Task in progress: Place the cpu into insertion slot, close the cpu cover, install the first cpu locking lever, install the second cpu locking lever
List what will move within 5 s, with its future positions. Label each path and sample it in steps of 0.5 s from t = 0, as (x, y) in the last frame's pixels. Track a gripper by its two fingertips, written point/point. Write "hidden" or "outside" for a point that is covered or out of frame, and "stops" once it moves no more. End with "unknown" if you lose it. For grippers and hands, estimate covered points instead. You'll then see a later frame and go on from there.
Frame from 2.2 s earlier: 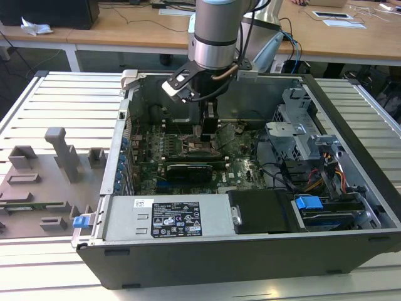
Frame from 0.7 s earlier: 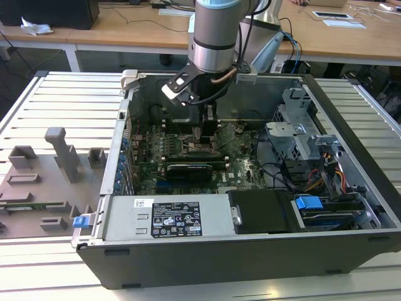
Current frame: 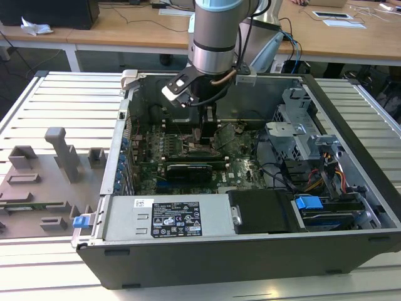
gripper: (204, 144)/(203, 131) (204, 145)/(203, 132) (204, 146)/(203, 133) (204, 147)/(203, 134) (204, 148)/(203, 136) (204, 150)/(202, 138) (203, 150)/(202, 138) (201, 150)/(199, 137) stops

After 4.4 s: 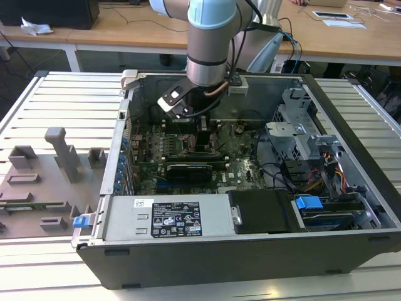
gripper: (199, 150)/(198, 138) (199, 150)/(198, 138) (199, 151)/(198, 138) (199, 151)/(198, 139) (200, 151)/(198, 139) (200, 152)/(198, 137) (199, 152)/(198, 138) (199, 153)/(198, 138) (199, 151)/(198, 137) (199, 147)/(198, 133) (199, 141)/(198, 131)

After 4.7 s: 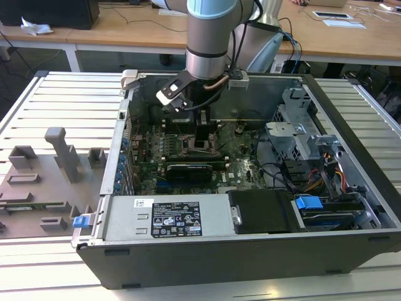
gripper: (199, 146)/(198, 131) (199, 137)/(199, 130) (200, 124)/(200, 124) (200, 120)/(200, 120) (200, 120)/(200, 120) (200, 120)/(200, 120) (201, 120)/(201, 120) (205, 120)/(205, 120) (214, 120)/(214, 120) (219, 120)/(219, 120) (222, 120)/(222, 120)

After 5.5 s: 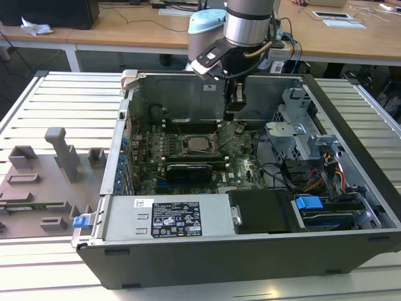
gripper: (228, 120)/(228, 120) (233, 120)/(233, 120) (237, 120)/(237, 120) (243, 120)/(243, 120) (246, 120)/(246, 120) (248, 120)/(248, 120) (248, 120)/(248, 120) (248, 121)/(247, 121) stops

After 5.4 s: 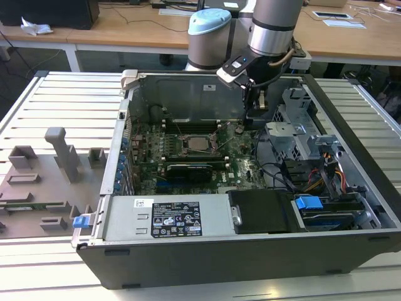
gripper: (247, 125)/(246, 125) (246, 126)/(246, 125) (246, 127)/(246, 127) (246, 128)/(246, 128) (245, 129)/(245, 129) (245, 130)/(245, 130) (245, 131)/(245, 131) (245, 132)/(244, 132) (244, 134)/(244, 134) (241, 135)/(241, 135) (237, 134)/(237, 134)

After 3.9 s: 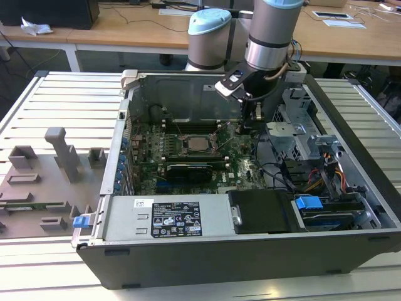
metal CPU cover frame: (223, 136) (222, 136) (220, 135) (218, 135) (217, 134) (214, 134) (213, 134) (211, 135) (202, 141) (199, 143) (199, 143)
gripper: (244, 134)/(244, 133) (243, 135)/(243, 135) (238, 134)/(237, 134) (234, 134)/(234, 134) (226, 134)/(226, 134) (223, 134)/(223, 134) (221, 134)/(221, 134) (219, 134)/(219, 134) (217, 135)/(217, 135) (208, 138)/(207, 138) (198, 139)/(198, 139)

